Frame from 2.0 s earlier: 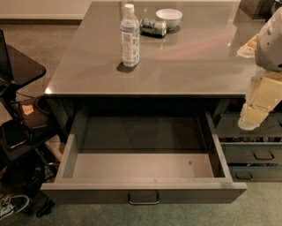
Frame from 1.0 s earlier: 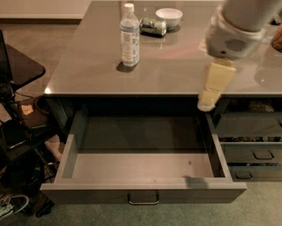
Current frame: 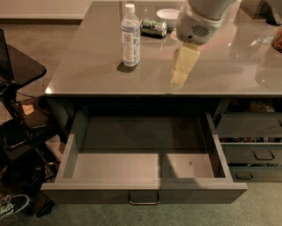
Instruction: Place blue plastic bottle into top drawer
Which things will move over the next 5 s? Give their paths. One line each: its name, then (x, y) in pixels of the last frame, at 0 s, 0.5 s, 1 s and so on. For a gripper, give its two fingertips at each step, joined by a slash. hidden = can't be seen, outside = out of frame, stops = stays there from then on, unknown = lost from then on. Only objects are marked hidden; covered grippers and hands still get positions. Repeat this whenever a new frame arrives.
clear blue plastic bottle: (130, 38) (130, 38) (130, 38) (130, 38) (130, 38) (130, 38) (130, 38) (130, 38) (130, 38) (116, 40) (116, 41)
robot gripper: (175, 87)/(173, 35) (173, 73)/(172, 24) (171, 59)/(171, 12) (169, 47)/(173, 3) (168, 41)/(180, 0) (153, 45)/(158, 4) (149, 46)/(151, 5) (141, 52)/(142, 12) (138, 55)/(138, 16) (125, 64)/(123, 29) (122, 60)/(121, 34)

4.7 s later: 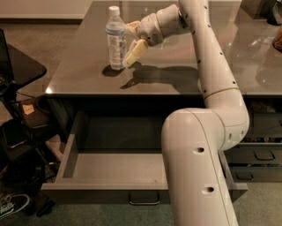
clear blue plastic bottle: (116, 41) (115, 41) (114, 42) (114, 42) (119, 37) (139, 10) hidden hidden hidden hidden (166, 15)
robot gripper: (125, 64)/(123, 29) (120, 58)/(120, 36) (117, 55)/(118, 39) (117, 54)/(118, 40) (123, 50)/(123, 35) (145, 19)/(146, 9) outside outside outside outside (167, 38)/(172, 7)

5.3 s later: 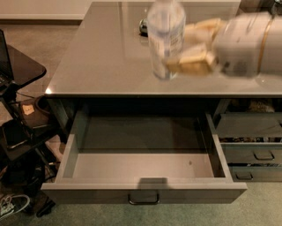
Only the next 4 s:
clear blue plastic bottle: (166, 37) (157, 74) (152, 85) (148, 101) (148, 108) (150, 121) (152, 137) (153, 136) (154, 134)
robot gripper: (165, 64)/(171, 34) (157, 98)/(163, 73) (152, 105)/(157, 83) (147, 118)/(153, 98) (147, 122)/(153, 105) (150, 136)/(155, 118) (152, 151)/(158, 133) (153, 150)/(158, 132) (154, 148)/(159, 130)

